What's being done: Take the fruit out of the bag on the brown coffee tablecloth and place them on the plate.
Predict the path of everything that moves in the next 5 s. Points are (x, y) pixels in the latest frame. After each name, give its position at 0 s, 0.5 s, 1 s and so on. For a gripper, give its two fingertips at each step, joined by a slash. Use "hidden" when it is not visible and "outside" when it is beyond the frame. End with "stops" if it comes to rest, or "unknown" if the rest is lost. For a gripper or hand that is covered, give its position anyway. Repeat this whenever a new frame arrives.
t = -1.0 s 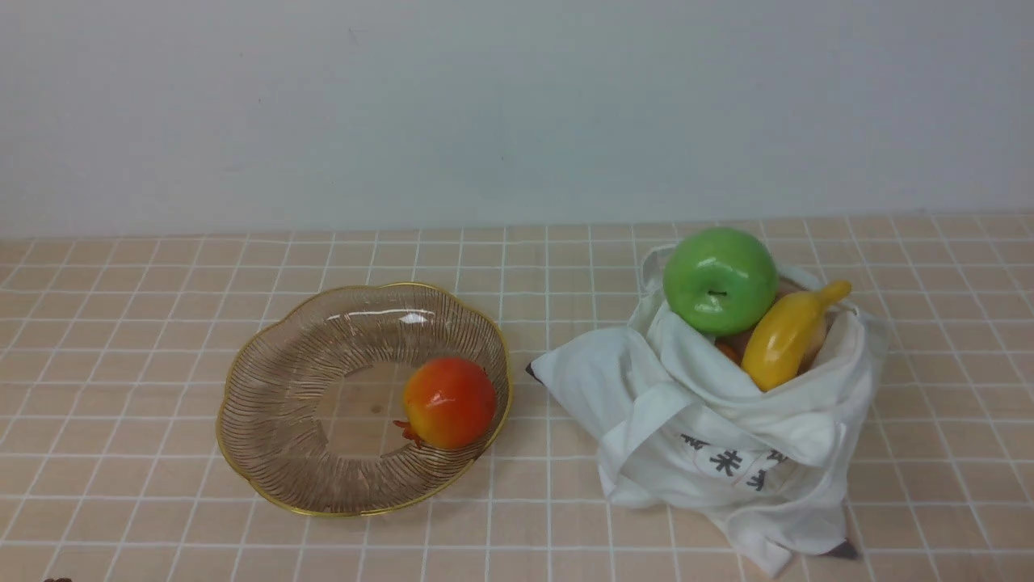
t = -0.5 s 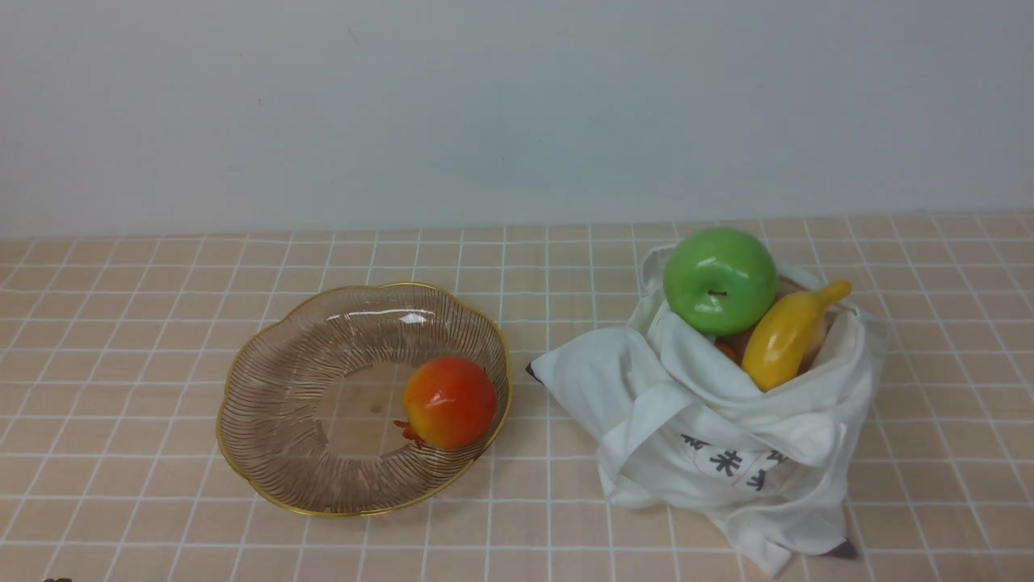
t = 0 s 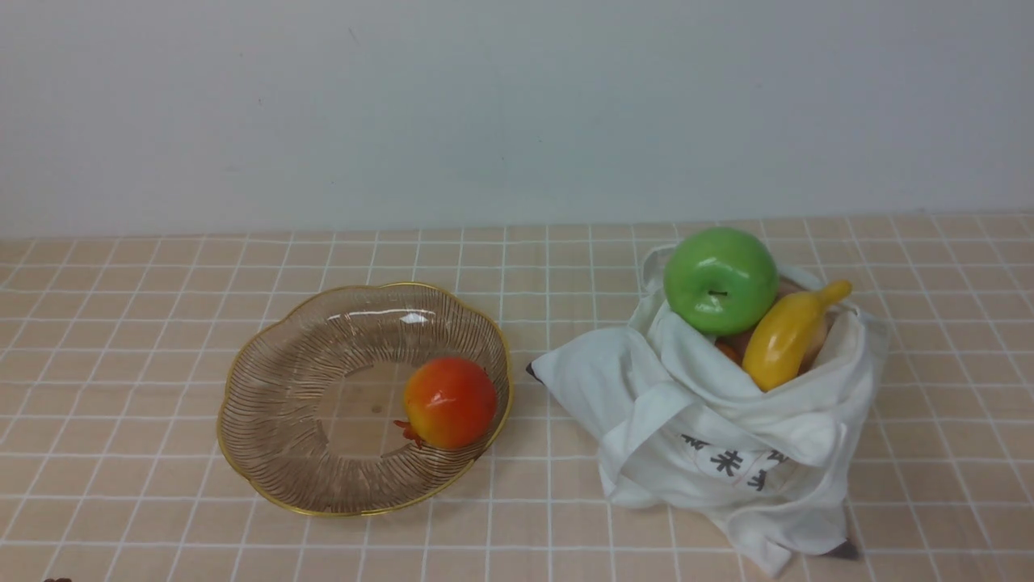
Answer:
green apple: (721, 281) (721, 281) (721, 281) (721, 281) (721, 282) (724, 287) (712, 270) (597, 193) (361, 361) (333, 411) (320, 435)
robot's right gripper: outside outside outside (838, 105)/(854, 100) (686, 252)/(748, 203) (684, 281)/(744, 230) (692, 293)/(742, 249) (572, 132)/(626, 97) (318, 363)/(367, 303) (295, 406)/(355, 348) (406, 296)/(452, 254)

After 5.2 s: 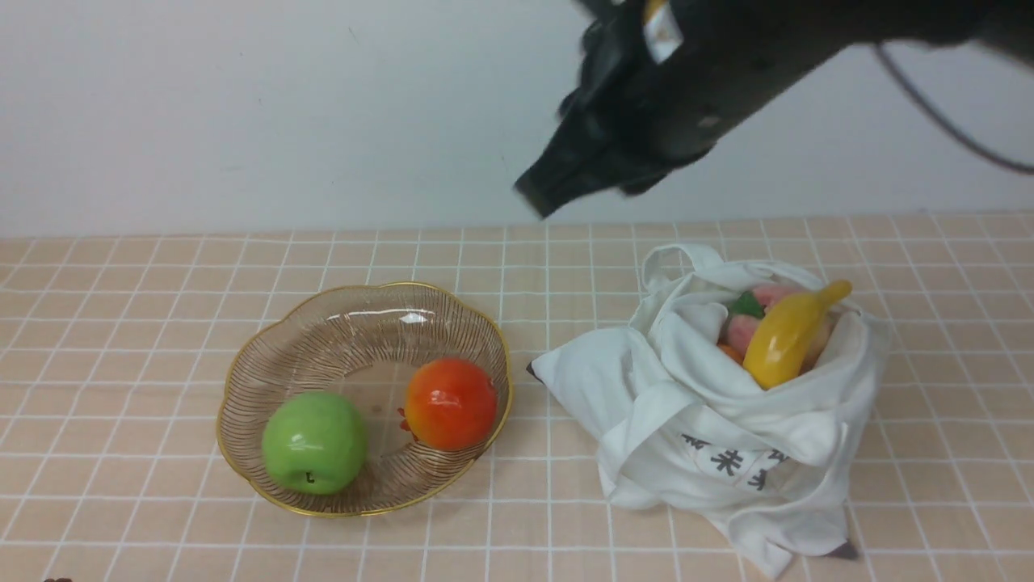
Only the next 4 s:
green apple: (315, 443) (349, 443) (358, 439) (347, 432) (355, 434) stops
robot's right gripper: (578, 177)/(591, 166) outside outside outside outside outside outside stops

